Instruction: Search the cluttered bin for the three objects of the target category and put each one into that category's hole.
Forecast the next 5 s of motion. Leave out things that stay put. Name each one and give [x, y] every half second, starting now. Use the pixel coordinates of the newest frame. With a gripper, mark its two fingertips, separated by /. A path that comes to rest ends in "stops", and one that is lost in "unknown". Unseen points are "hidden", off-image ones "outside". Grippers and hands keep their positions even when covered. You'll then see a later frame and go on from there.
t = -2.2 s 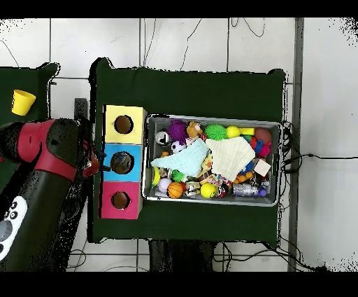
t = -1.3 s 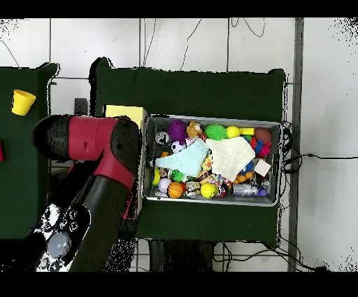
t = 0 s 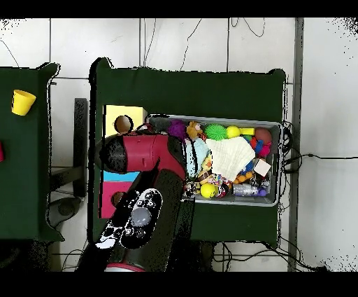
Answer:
light blue cloth: [185, 159] [185, 159] [185, 159] [185, 159] [186, 159] [190, 159] [195, 159] hidden [208, 161] [198, 159] [192, 158]
cream cloth: [230, 157] [230, 157] [230, 157] [230, 157] [230, 157] [231, 156] [233, 155] [234, 155] stops
gripper: [160, 130]/[168, 139] [162, 132]/[170, 140] [170, 141]/[177, 150] [176, 147]/[183, 155] [178, 159]/[185, 167] [185, 162]/[191, 169] [199, 161]/[206, 168] [213, 164]/[221, 171] [227, 160]/[236, 166] [238, 137]/[248, 143] [243, 127]/[253, 133]

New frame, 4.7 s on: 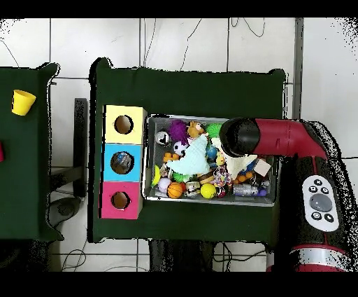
light blue cloth: [192, 158] [192, 158] [192, 158] [192, 158] [192, 158] [192, 158] [192, 158] [191, 157] [185, 157] [183, 161] [185, 160]
gripper: [242, 131]/[252, 137] [240, 126]/[250, 131] [217, 120]/[227, 124] [191, 127]/[202, 130] [190, 150]/[200, 154] [198, 153]/[208, 158] [204, 143]/[213, 148] [198, 137]/[207, 142] [190, 140]/[198, 146] [163, 154]/[170, 162] [160, 156]/[167, 164]

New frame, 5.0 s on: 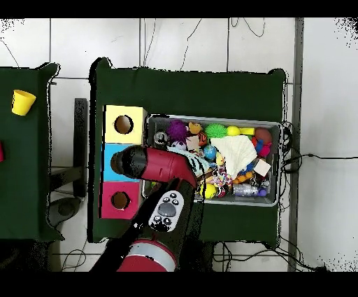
light blue cloth: [185, 160] [186, 159] [187, 158] [187, 158] [187, 157] [189, 155] stops
cream cloth: [234, 154] [234, 154] [234, 154] [234, 154] [234, 154] [237, 155] [244, 157] [250, 158] [248, 156] stops
gripper: [160, 156]/[167, 164] [182, 145]/[189, 154] [203, 130]/[210, 139] [211, 131]/[218, 140] [216, 131]/[223, 139] [219, 143]/[226, 150] [228, 146]/[235, 153] [243, 146]/[251, 153] [253, 143]/[262, 150] [245, 138]/[256, 144] [228, 128]/[239, 134]

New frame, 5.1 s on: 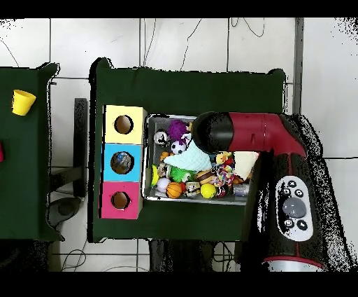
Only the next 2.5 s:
gripper: [224, 126]/[235, 131] [215, 126]/[226, 131] [209, 147]/[219, 151] [216, 159]/[226, 164] [229, 168]/[238, 173] [234, 161]/[244, 166]

